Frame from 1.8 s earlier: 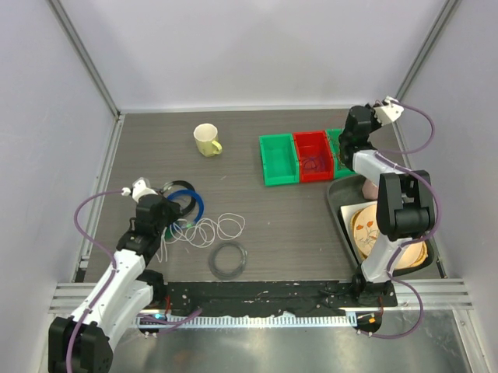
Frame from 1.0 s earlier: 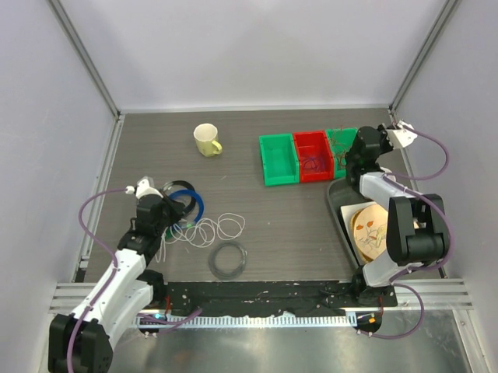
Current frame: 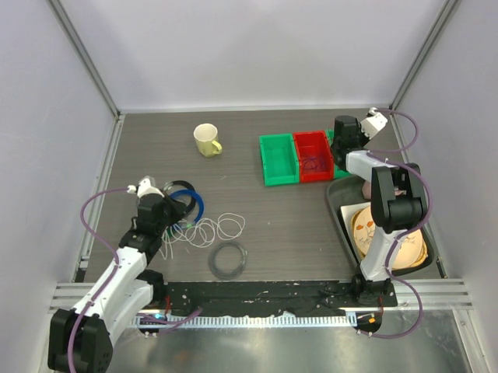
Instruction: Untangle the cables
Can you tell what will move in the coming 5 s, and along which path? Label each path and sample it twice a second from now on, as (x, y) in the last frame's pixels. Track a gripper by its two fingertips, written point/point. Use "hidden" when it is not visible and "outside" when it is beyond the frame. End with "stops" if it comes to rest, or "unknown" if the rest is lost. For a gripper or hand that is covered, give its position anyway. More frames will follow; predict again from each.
thin purple wire: hidden hidden hidden hidden hidden (239, 188) (252, 198) (257, 200) (272, 198) (285, 173) (300, 141)
short white cable: (172, 237) (172, 237) (172, 237) (173, 236) (182, 226) (201, 213) (212, 214) (217, 219) (219, 225) (213, 225) (205, 253)
robot's left gripper: (182, 204)/(183, 204) (183, 204)/(183, 203) (184, 203)/(184, 203) (187, 204)/(188, 204) (203, 197)/(203, 196) (254, 178)/(254, 178) (264, 189)/(264, 189) (262, 189)/(262, 189) (234, 186)/(251, 190) (200, 216)/(224, 211) (187, 229)/(213, 223)
robot's right gripper: (359, 138)/(359, 139) (349, 147)/(350, 149) (347, 145)/(353, 152) (351, 122)/(368, 138) (281, 175)/(298, 171) (258, 207)/(268, 188) (250, 217)/(257, 198) (249, 202)/(250, 200) (259, 192)/(259, 192) (274, 169)/(274, 169) (302, 113)/(303, 113)

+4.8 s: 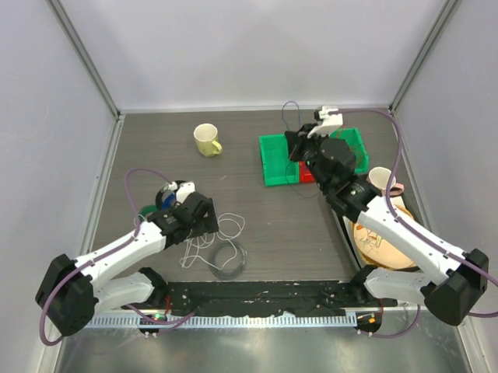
thin purple wire: (296, 152) (310, 119) (315, 111) hidden hidden hidden hidden hidden (310, 163) stops
long white cable: (215, 230) (215, 230) (215, 230) (215, 230) (215, 230) (215, 230) (215, 230) (215, 230) (214, 231) (222, 224) (257, 199)
robot's left gripper: (187, 230)/(213, 224) (181, 225)/(208, 218) (170, 227)/(197, 217) (173, 232)/(200, 222) (175, 232)/(201, 222) (175, 234)/(200, 223) (175, 234)/(200, 223) (173, 236)/(195, 220) (169, 237)/(190, 220) (180, 230)/(183, 228) (172, 218)/(172, 218)
robot's right gripper: (288, 132)/(288, 132) (315, 96)/(315, 96) (311, 94)/(311, 94) (306, 135)/(306, 135) (305, 152)/(305, 152) (304, 146)/(313, 150) (284, 144)/(305, 144) (227, 240)/(237, 220) (212, 234)/(218, 223) (227, 215)/(227, 215) (295, 177)/(295, 177)

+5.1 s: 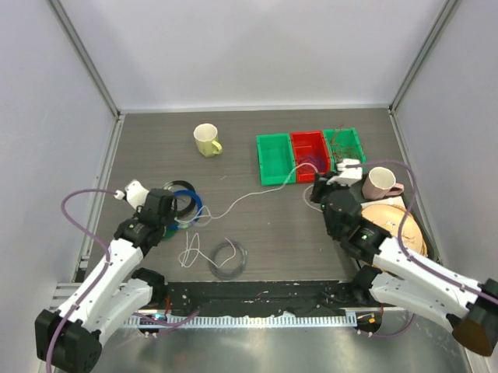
long white cable: (265, 193) (268, 191) (272, 187) (269, 148) (268, 133) (278, 112) (286, 106) (292, 121) (263, 145) (270, 146) (274, 153)
medium white cable: (179, 220) (163, 213) (175, 216) (184, 217) (188, 215) (188, 215) (188, 215) (189, 215) (195, 214) stops
robot's left gripper: (165, 213)/(165, 213) (134, 207)/(134, 206) (145, 206)/(167, 187) (220, 194)/(240, 199) (236, 183)/(258, 192) (217, 186)/(241, 199) (202, 187)/(229, 197) (223, 169)/(223, 169) (226, 126)/(226, 126) (262, 135)/(262, 135) (269, 132)/(269, 132)
robot's right gripper: (316, 174)/(316, 174) (347, 176)/(347, 176) (331, 170)/(332, 170) (300, 117)/(300, 117) (293, 89)/(293, 89) (310, 61)/(310, 61) (328, 47)/(328, 47) (332, 63)/(333, 63) (294, 120)/(294, 120) (278, 120)/(278, 120) (277, 131)/(277, 131)

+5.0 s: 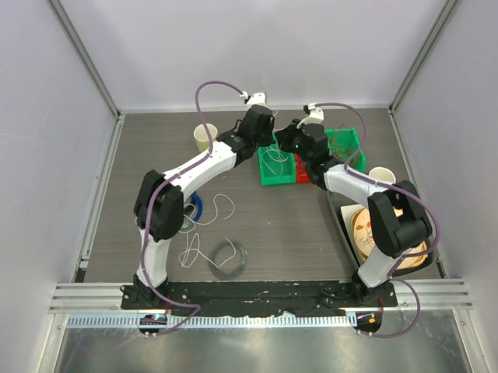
robot's left gripper: (269, 134)/(270, 134) (269, 144)/(269, 144) (272, 150)/(275, 150) (270, 145)/(289, 144) (260, 153)/(285, 153) (258, 157)/(283, 159) (256, 157)/(281, 159) (247, 172)/(272, 175) (194, 196)/(221, 189) (173, 214)/(198, 201) (166, 221)/(189, 205)
robot's right gripper: (276, 134)/(276, 134) (272, 152)/(282, 153) (295, 154)/(314, 158) (308, 165)/(327, 170) (305, 168)/(326, 171) (290, 145)/(305, 134) (289, 138)/(289, 138) (288, 128)/(288, 128) (277, 158)/(277, 158) (275, 162)/(284, 161) (254, 171)/(273, 163)

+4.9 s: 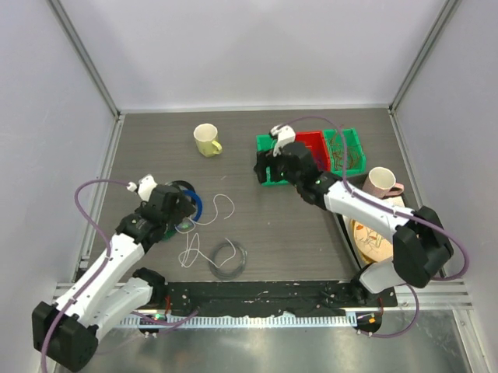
medium white cable: (195, 214) (195, 214) (191, 216) (189, 217) (195, 211) (211, 188) (230, 167) (251, 191) (263, 213) (258, 221) (265, 199)
robot's left gripper: (166, 221)/(189, 205) (176, 230)/(194, 213) (172, 231)/(190, 213) (167, 231)/(185, 213) (169, 231)/(187, 213) (169, 231)/(187, 213) (178, 225)/(196, 209) (201, 209)/(203, 208) (221, 216)/(229, 211) (243, 221)/(258, 214) (260, 218)/(272, 217)
robot's right gripper: (255, 170)/(274, 163) (217, 211)/(236, 209) (207, 211)/(228, 211) (227, 213)/(230, 213) (240, 205)/(240, 205) (244, 143)/(244, 143) (268, 99)/(269, 99) (269, 139)/(269, 139) (265, 197)/(266, 197) (264, 222)/(284, 218) (283, 215)/(307, 212)

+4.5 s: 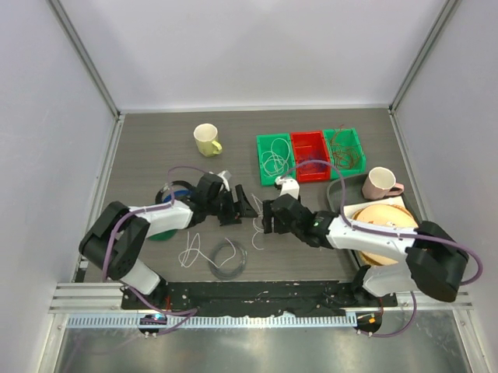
medium white cable: (258, 221) (265, 200) (272, 179) (280, 158) (276, 150) (275, 155) (274, 159) stops
short white cable: (205, 253) (205, 253) (205, 253) (205, 253) (205, 253) (205, 253) (205, 253) (205, 253) (205, 253) (196, 251) (227, 185)
robot's left gripper: (242, 221)/(257, 215) (260, 218)/(272, 216) (265, 219)/(265, 219) (274, 159)/(274, 159) (272, 121)/(272, 121) (271, 142)/(271, 142) (264, 154)/(277, 154) (254, 152)/(282, 153) (177, 211)/(204, 201) (153, 231)/(174, 212) (162, 227)/(182, 209)
robot's right gripper: (264, 222)/(283, 218) (281, 215)/(306, 212) (300, 211)/(326, 211) (318, 209)/(343, 213) (323, 207)/(346, 213) (321, 209)/(346, 215) (321, 209)/(346, 215) (317, 211)/(342, 214) (233, 262)/(246, 240) (196, 257)/(196, 257) (236, 166)/(236, 166)

